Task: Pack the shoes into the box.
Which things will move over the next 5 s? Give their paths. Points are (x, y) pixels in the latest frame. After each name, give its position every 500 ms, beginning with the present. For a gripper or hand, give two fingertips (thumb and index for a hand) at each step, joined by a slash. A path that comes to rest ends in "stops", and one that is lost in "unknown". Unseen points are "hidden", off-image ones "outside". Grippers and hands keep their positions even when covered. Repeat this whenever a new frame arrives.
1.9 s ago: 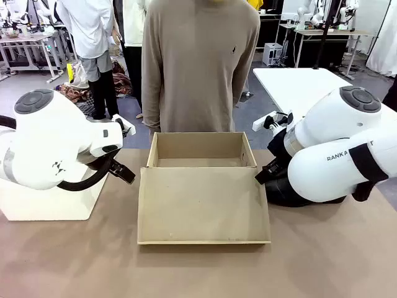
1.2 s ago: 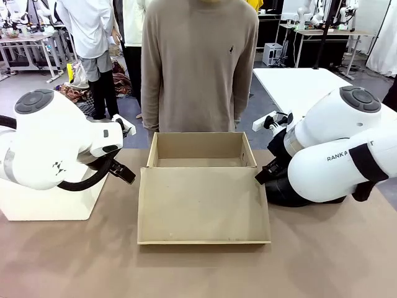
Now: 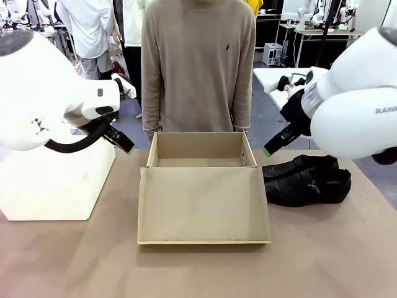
white tissue paper: (47, 166) (47, 166) (47, 166) (47, 166) (47, 166) (47, 166) (47, 166) (42, 120) (87, 74) (169, 81) (200, 127)
hand on the left: outside outside outside outside outside (78, 129)/(55, 142) (39, 154)/(27, 152) (42, 55)/(38, 48) outside (148, 16)/(145, 27) (171, 90)/(176, 101)
hand on the right: outside outside outside outside outside outside outside (202, 104)/(206, 117) (156, 76)/(144, 79) (211, 86)/(208, 94) (241, 106)/(243, 116)
robot's left gripper: (131, 151)/(109, 137) (125, 138)/(107, 120) (109, 129)/(100, 108) (98, 123)/(89, 104) stops
robot's right gripper: (289, 139)/(267, 153) (290, 123)/(270, 138) (301, 114)/(287, 132) (309, 113)/(300, 130) (309, 114)/(301, 130) (310, 114)/(301, 130) (310, 114)/(301, 130) (310, 114)/(301, 130) (312, 113)/(303, 129) (332, 98)/(330, 118) (341, 94)/(346, 113)

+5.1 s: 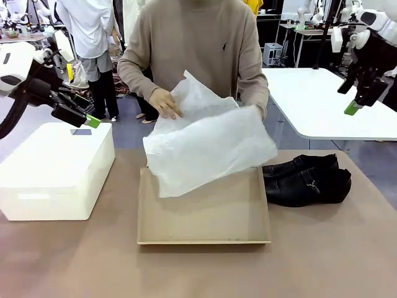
white tissue paper: (206, 137) (205, 164) (203, 179) (204, 183) (203, 185) stops
hand on the left: (176, 104)/(182, 116) (176, 107)/(181, 122) (175, 117)/(177, 130) (179, 127)/(174, 139) (198, 166)/(191, 188) (202, 169)/(196, 192) (220, 185)/(218, 211) (225, 187)/(223, 211) (193, 149)/(190, 161) (174, 133)/(175, 144) (180, 125)/(181, 136)
hand on the right: (247, 110)/(251, 120) (220, 122)/(243, 133) (215, 127)/(212, 131) (220, 121)/(217, 126) (218, 129)/(222, 135) (192, 139)/(194, 155) (196, 152)/(200, 167) (197, 158)/(201, 172) (198, 154)/(201, 166) (214, 133)/(213, 144) (221, 131)/(221, 140)
robot's right gripper: (340, 94)/(346, 113) (337, 96)/(342, 114) (336, 97)/(341, 114) (326, 111)/(332, 128) (325, 122)/(333, 138) (325, 122)/(332, 138) (324, 126)/(331, 142) (318, 136)/(325, 151) (316, 141)/(322, 156) (314, 144)/(321, 159) (313, 149)/(319, 163)

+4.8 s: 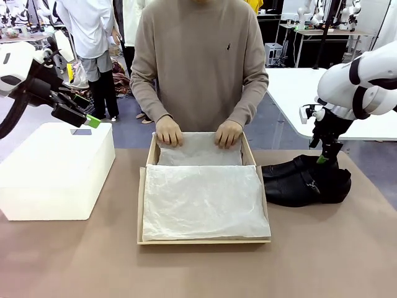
black leather shoe: (299, 171) (299, 171) (299, 171) (299, 171) (300, 171) (305, 151) (309, 131) (293, 124) (287, 123) (284, 124) (262, 121)
hand on the left: (179, 133)/(181, 145) (181, 112)/(181, 121) (181, 112)/(181, 117) (172, 129)/(171, 135) outside outside outside outside outside outside outside
hand on the right: (218, 133)/(216, 145) (225, 128)/(229, 133) (238, 134)/(244, 137) (247, 145)/(251, 149) (243, 142)/(246, 149) outside outside outside outside outside outside
robot's right gripper: (313, 147)/(319, 162) (312, 151)/(319, 166) (312, 157)/(316, 166) (314, 163)/(314, 165) (314, 163)/(315, 163) (321, 144)/(322, 145) (326, 124)/(326, 125) (309, 116)/(309, 116) (305, 116)/(306, 117) (305, 117)/(305, 117) (283, 115)/(283, 115)

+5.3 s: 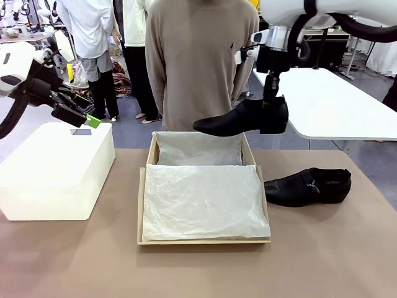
black leather shoe: (244, 118) (220, 125) (211, 133) (206, 139) (206, 146) (207, 152) (207, 158) (208, 163) stops
robot's right gripper: (263, 112)/(263, 113) (239, 120)/(239, 121) (232, 128)/(232, 129) (226, 133)/(226, 134) (226, 139)/(226, 140) (225, 144)/(225, 145) (225, 145)/(225, 147) (224, 136)/(224, 142) (224, 130)/(224, 139) (228, 122)/(228, 131) (255, 108)/(256, 117)

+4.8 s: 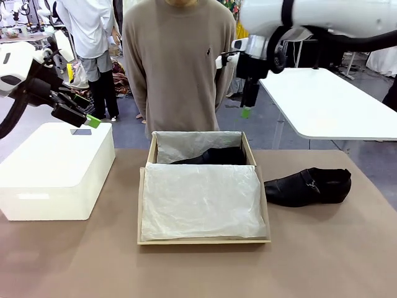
white tissue paper: (203, 188) (203, 188) (203, 188) (203, 188) (203, 188) (203, 188) (203, 188) (203, 188) (202, 175) (203, 185) (203, 192)
black leather shoe: (208, 163) (208, 163) (207, 161) (207, 159) (206, 156) (195, 148) (198, 155) stops
hand on the left: outside outside outside outside (177, 108)/(174, 112) (178, 108)/(176, 112) (171, 123)/(163, 129) (168, 131)/(161, 137) (177, 106)/(172, 111) (180, 121)/(180, 142) (192, 139)/(190, 158)
hand on the right: outside outside outside outside (218, 142)/(220, 161) (210, 134)/(201, 150) (209, 140)/(202, 157) (211, 145)/(204, 163) (208, 139)/(205, 158) (206, 135)/(208, 150) (204, 143)/(212, 157)
robot's right gripper: (244, 109)/(244, 117) (276, 111)/(278, 124) (297, 123)/(303, 136) (296, 125)/(302, 138) (296, 124)/(302, 137) (313, 131)/(318, 144) (327, 138)/(334, 152) (326, 146)/(334, 161) (326, 146)/(334, 161) (326, 149)/(333, 164) (326, 155)/(333, 170)

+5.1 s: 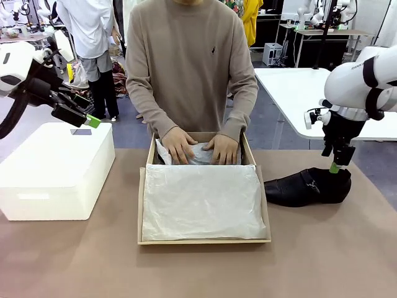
black leather shoe: (306, 188) (306, 188) (306, 188) (307, 189) (307, 190) (305, 186) (307, 173) (307, 159) (307, 142) (306, 135) (304, 134)
hand on the left: (197, 143)/(193, 157) (190, 151)/(181, 166) (190, 147)/(178, 166) (178, 117)/(175, 127) (166, 132)/(161, 137) (158, 135)/(153, 143) (152, 142)/(148, 148) outside outside outside outside
hand on the right: (203, 148)/(213, 163) (207, 159)/(216, 168) (208, 150)/(220, 166) (230, 124)/(236, 136) (244, 136)/(247, 143) (244, 138)/(246, 145) (230, 135)/(233, 142) outside outside outside outside
robot's right gripper: (326, 156)/(332, 171) (324, 161)/(329, 176) (323, 165)/(330, 180) (322, 172)/(327, 184) (323, 178)/(325, 182) (326, 179)/(326, 180) (328, 170)/(329, 171) (330, 154)/(330, 154) (333, 141)/(333, 141) (328, 133)/(328, 133) (328, 136)/(328, 136)

